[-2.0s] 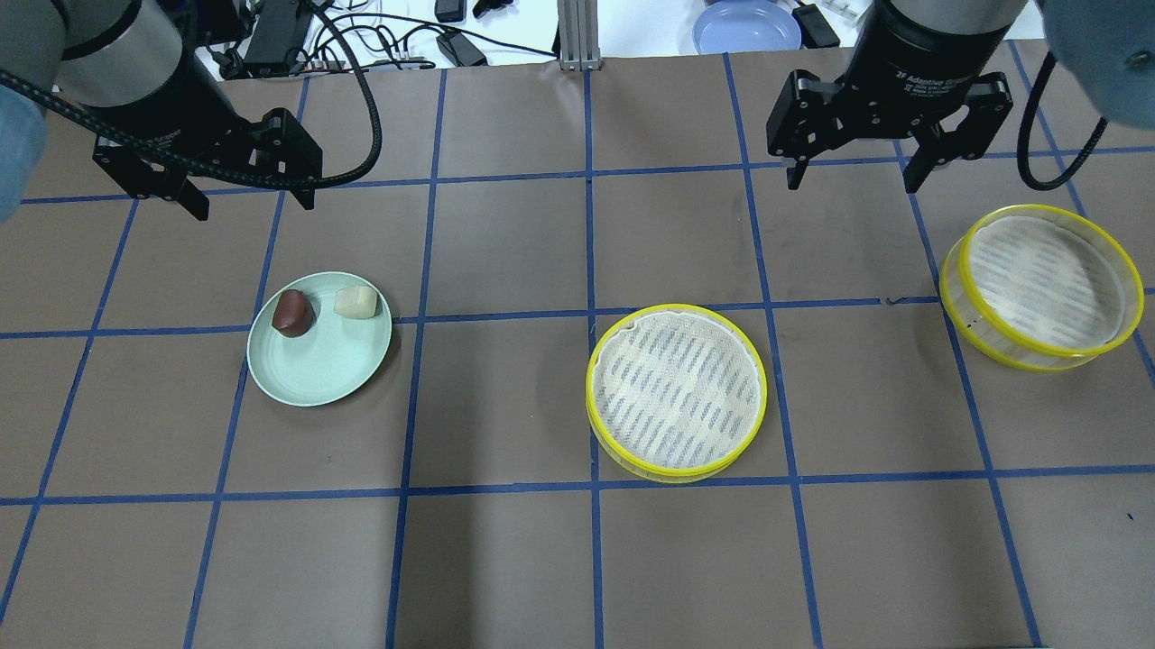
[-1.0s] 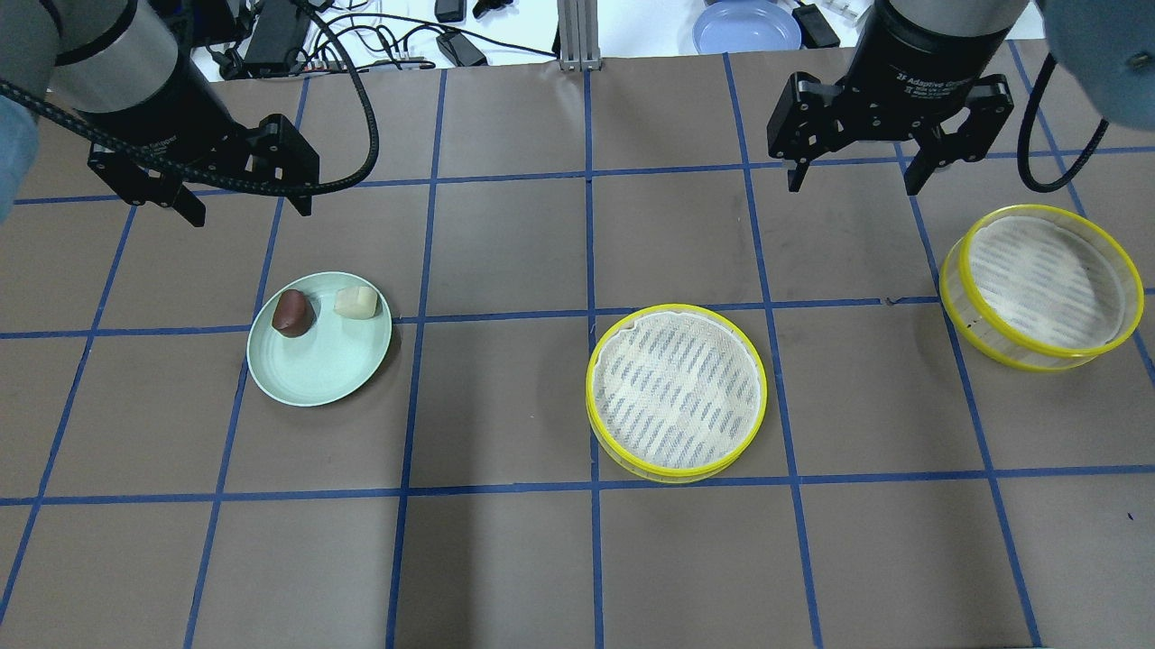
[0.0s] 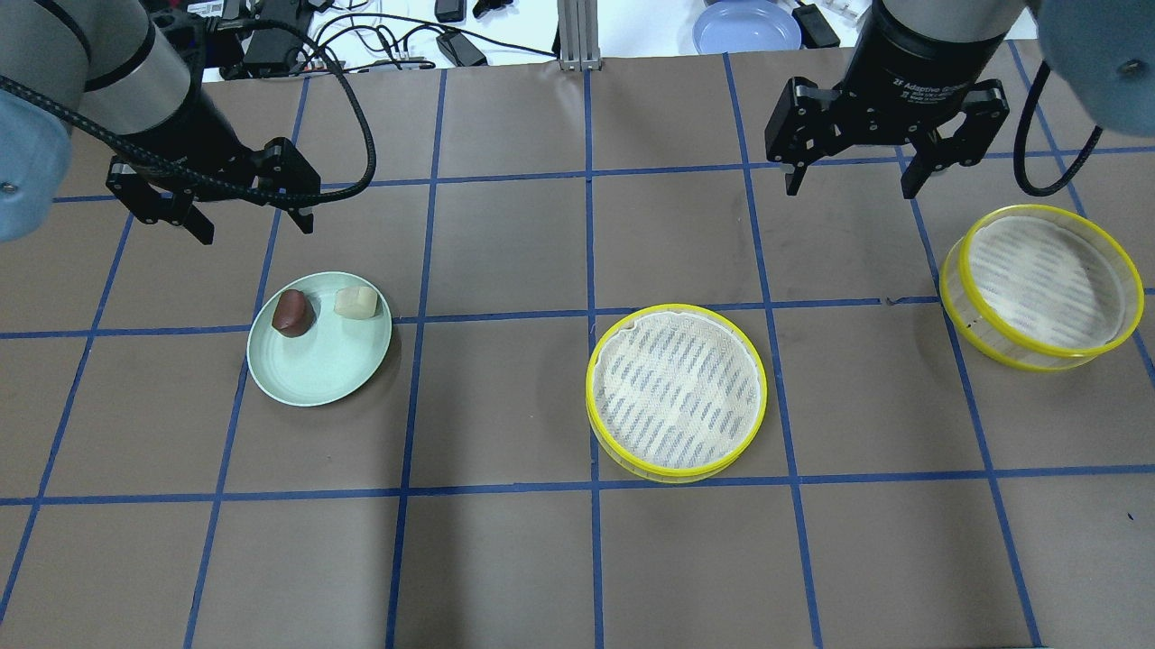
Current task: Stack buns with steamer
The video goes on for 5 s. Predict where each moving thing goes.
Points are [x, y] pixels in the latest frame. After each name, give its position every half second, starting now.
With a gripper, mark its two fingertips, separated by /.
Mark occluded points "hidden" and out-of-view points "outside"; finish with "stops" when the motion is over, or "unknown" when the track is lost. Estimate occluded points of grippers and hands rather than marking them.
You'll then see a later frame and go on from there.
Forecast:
yellow steamer basket: [1041, 287] [1041, 287] [1041, 287] [1041, 287] [1041, 287] [1041, 287] [1052, 307] [1052, 308] [1018, 310] [983, 311] [963, 312]
robot's left gripper: [216, 237]/[307, 226] [236, 242]/[313, 235] [291, 257]/[355, 248] [319, 281]/[378, 272] [329, 304]/[383, 300] [342, 322]/[378, 318] [351, 303]/[351, 303] [345, 296]/[353, 295] [327, 282]/[372, 272] [333, 291]/[385, 276] [355, 302]/[370, 298]
robot's right gripper: [793, 187]/[899, 191] [819, 191]/[925, 189] [921, 242]/[1015, 237] [1025, 256]/[1102, 245] [1085, 273]/[1149, 257] [1111, 291]/[1152, 281] [1132, 289]/[1138, 287] [1132, 283]/[1138, 282] [1081, 284]/[1088, 282] [1051, 291]/[1058, 290] [1048, 292]/[1055, 291]

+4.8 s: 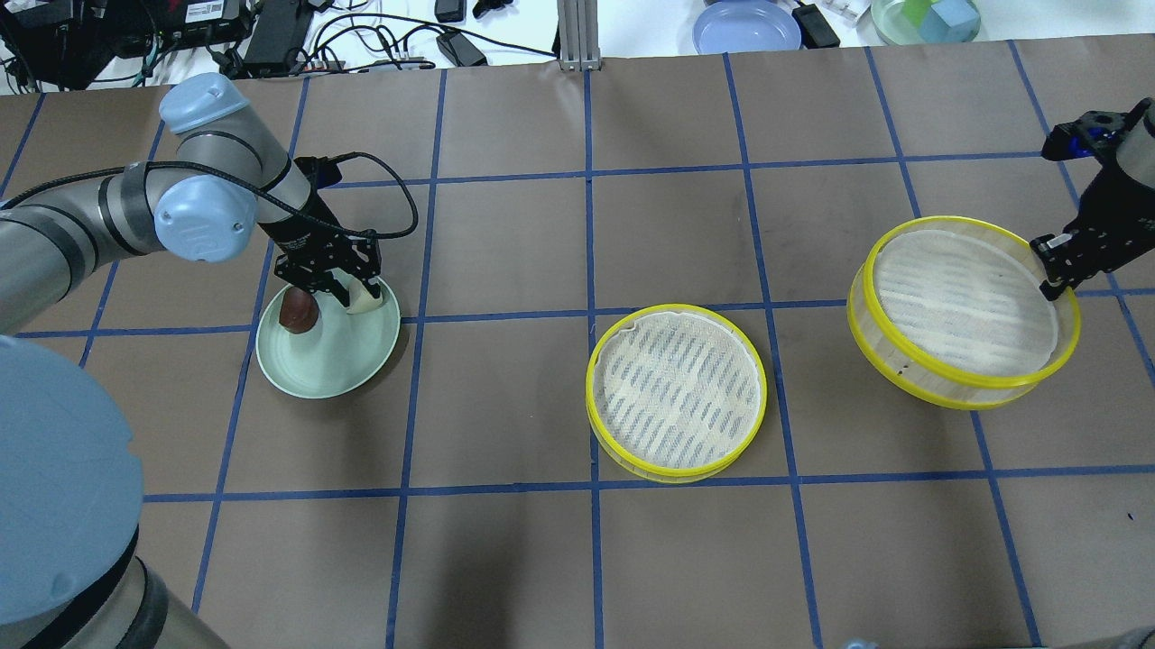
white bun: [359, 294] [388, 290] [441, 299] [546, 336] [651, 374] hidden hidden hidden hidden hidden hidden
yellow steamer basket: [964, 312] [963, 312] [960, 312] [955, 312] [950, 312] [872, 320] [774, 330] [699, 341] [690, 354] [680, 368] [680, 373]
robot's left gripper: [345, 301]/[380, 291] [357, 295]/[365, 292] [456, 297]/[461, 296] [609, 334]/[614, 332] [674, 374]/[680, 372] [625, 385]/[679, 364] [503, 300]/[571, 274] [334, 248]/[406, 235] [260, 260]/[328, 257] [264, 281]/[326, 289] [265, 294]/[321, 306]
robot's right gripper: [1049, 292]/[1056, 291] [1048, 292]/[1055, 291] [1047, 292]/[1054, 291] [1044, 293]/[1051, 292] [1037, 293]/[1044, 291] [1015, 305]/[1022, 304] [913, 322]/[921, 322] [785, 337]/[792, 337] [770, 355]/[777, 355] [770, 361]/[778, 360] [770, 367]/[777, 366]

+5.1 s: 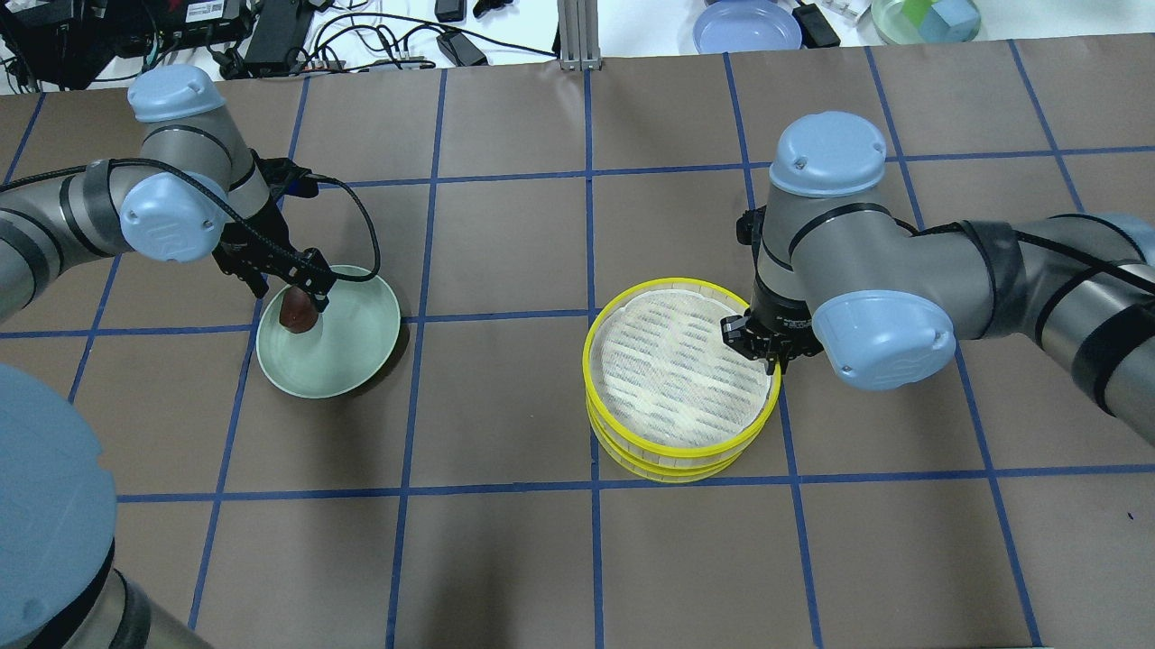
brown bun: [298, 310] [296, 299] [294, 287] [314, 274] [428, 257] [552, 287] [673, 355] [692, 368] [729, 381] stops
robot's left gripper: [266, 295]/[322, 307] [273, 308]/[326, 320] [292, 320]/[311, 324] [285, 274]/[293, 275] [395, 246]/[400, 245] [569, 287]/[575, 285] [670, 361]/[676, 359] [673, 369]/[685, 366] [620, 348]/[695, 326] [454, 234]/[539, 229] [273, 168]/[364, 164]
robot's right gripper: [770, 368]/[777, 367] [772, 377]/[788, 376] [750, 337]/[819, 333] [773, 209]/[876, 205] [773, 136]/[886, 136] stops

